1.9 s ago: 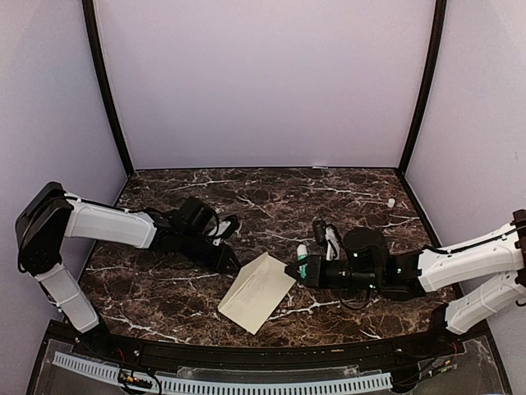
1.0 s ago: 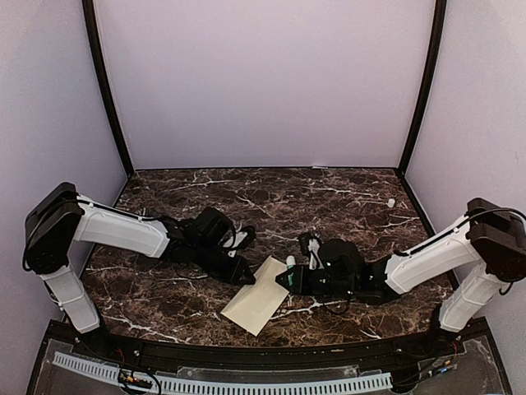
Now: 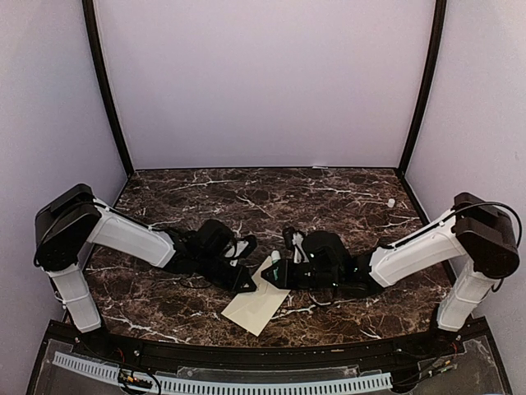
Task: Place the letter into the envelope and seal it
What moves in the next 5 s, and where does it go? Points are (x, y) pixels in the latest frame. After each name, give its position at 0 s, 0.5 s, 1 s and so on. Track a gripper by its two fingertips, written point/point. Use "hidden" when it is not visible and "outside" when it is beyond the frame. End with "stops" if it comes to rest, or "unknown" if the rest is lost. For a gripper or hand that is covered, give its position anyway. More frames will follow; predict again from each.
green and white glue stick: (277, 268) (273, 273) (270, 277) (265, 282) (259, 288) (266, 278) (261, 281) (257, 285) (266, 278) (266, 280) (267, 286)
robot's left gripper: (253, 289)/(254, 289) (252, 291)/(253, 291) (243, 298)/(244, 298) (237, 306)/(237, 306) stops
robot's right gripper: (264, 273)/(269, 274) (256, 277)/(262, 278) (256, 283)/(262, 283) (254, 287)/(260, 287) (245, 297)/(252, 298) (254, 284)/(260, 285) (244, 291)/(250, 291) (245, 293)/(252, 293) (256, 282)/(262, 283) (252, 292)/(258, 292) (257, 294)/(264, 294)

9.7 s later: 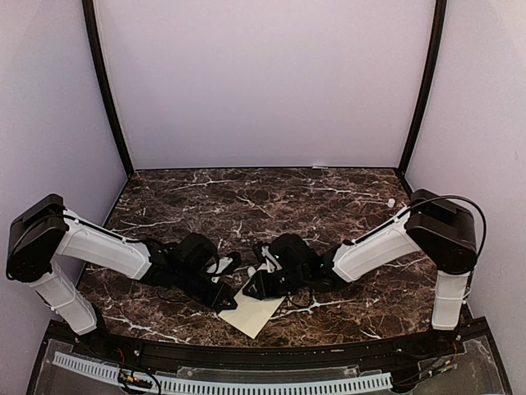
green and white glue stick: (256, 282) (262, 278) (264, 278) (263, 276) (281, 245) (286, 237) (277, 240) (275, 243) (275, 242) (273, 238) (272, 238)
robot's left gripper: (235, 306)/(235, 306) (235, 306)/(235, 306) (234, 306)/(235, 306) (229, 296)/(233, 297) (208, 215)/(221, 215) (246, 208)/(247, 207) (268, 217)/(271, 219) (271, 223)/(275, 225) (275, 228)/(276, 229) (270, 220)/(272, 221) (270, 221)/(272, 221)
robot's right gripper: (245, 292)/(251, 292) (254, 282)/(260, 282) (253, 287)/(259, 287) (248, 299)/(254, 299) (266, 250)/(270, 250) (261, 244)/(262, 241) (252, 255)/(252, 252) (251, 255)/(251, 252) (251, 253)/(251, 250) (278, 255)/(277, 245) (274, 264)/(273, 261)

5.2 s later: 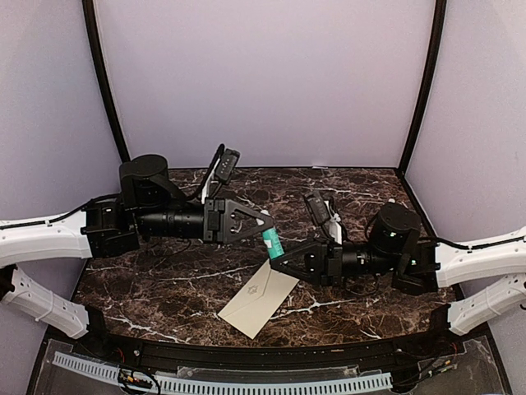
green and white glue stick: (272, 239) (274, 228) (276, 225) (276, 225) (275, 226) (275, 227) (275, 225) (273, 223) (265, 217) (255, 224) (257, 234)
robot's left gripper: (269, 221)/(271, 221) (270, 223)/(273, 221) (278, 226)/(280, 225) (280, 225)/(281, 224) (280, 226)/(281, 224) (280, 226)/(281, 225) (280, 226)/(281, 225) (278, 225)/(280, 224) (269, 217)/(273, 216) (256, 224)/(261, 222) (261, 234)/(266, 233)
robot's right gripper: (272, 265)/(271, 262) (273, 255)/(272, 253) (273, 252)/(272, 249) (279, 256)/(277, 250) (282, 256)/(279, 253) (279, 258)/(275, 256) (279, 255)/(275, 252) (279, 250)/(277, 249) (265, 240)/(268, 239) (253, 243)/(259, 242) (264, 239)/(279, 237)

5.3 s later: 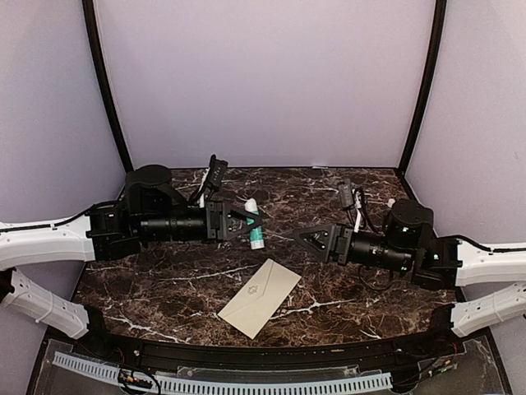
green and white glue stick: (254, 224) (254, 216) (251, 213) (251, 216) (252, 216) (253, 216) (253, 211) (245, 219) (246, 223) (239, 211) (233, 200)
robot's left gripper: (257, 223)/(261, 222) (260, 212)/(258, 212) (258, 209)/(255, 209) (258, 212)/(254, 212) (256, 214)/(253, 214) (257, 214)/(255, 215) (257, 210)/(259, 210) (246, 219)/(251, 217) (248, 221)/(251, 219) (246, 201)/(246, 200) (240, 195)/(236, 195)
robot's right gripper: (293, 234)/(303, 233) (274, 238)/(268, 230) (258, 244)/(253, 238) (256, 243)/(253, 239) (249, 248)/(246, 244) (251, 245)/(249, 243) (251, 233)/(255, 232) (244, 237)/(251, 235) (246, 238)/(261, 233) (263, 231)/(274, 224) (241, 229)/(241, 221)

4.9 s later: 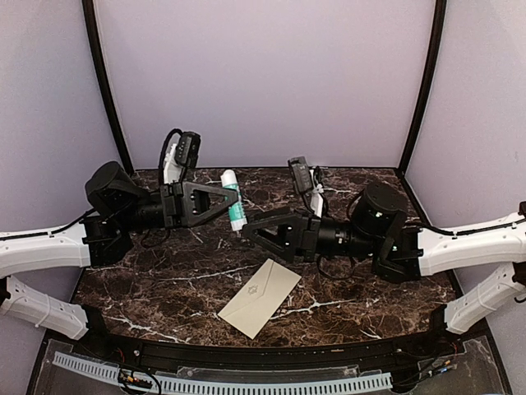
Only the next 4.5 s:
green and white glue stick: (233, 200) (233, 203) (233, 205) (230, 202) (227, 202) (225, 215) (230, 216) (227, 212) stops
robot's left gripper: (241, 195)/(237, 195) (240, 199)/(236, 198) (240, 199)/(236, 199) (239, 198)/(237, 198) (229, 203)/(231, 200) (228, 215)/(231, 211) (235, 214)/(236, 212) (233, 206)/(230, 206) stops
robot's right gripper: (244, 230)/(244, 222) (237, 228)/(236, 223) (233, 232)/(233, 229) (229, 226)/(232, 224) (222, 223)/(230, 222) (224, 234)/(233, 231) (241, 233)/(255, 228) (234, 238)/(237, 234) (227, 238)/(229, 234) (224, 237)/(225, 236)

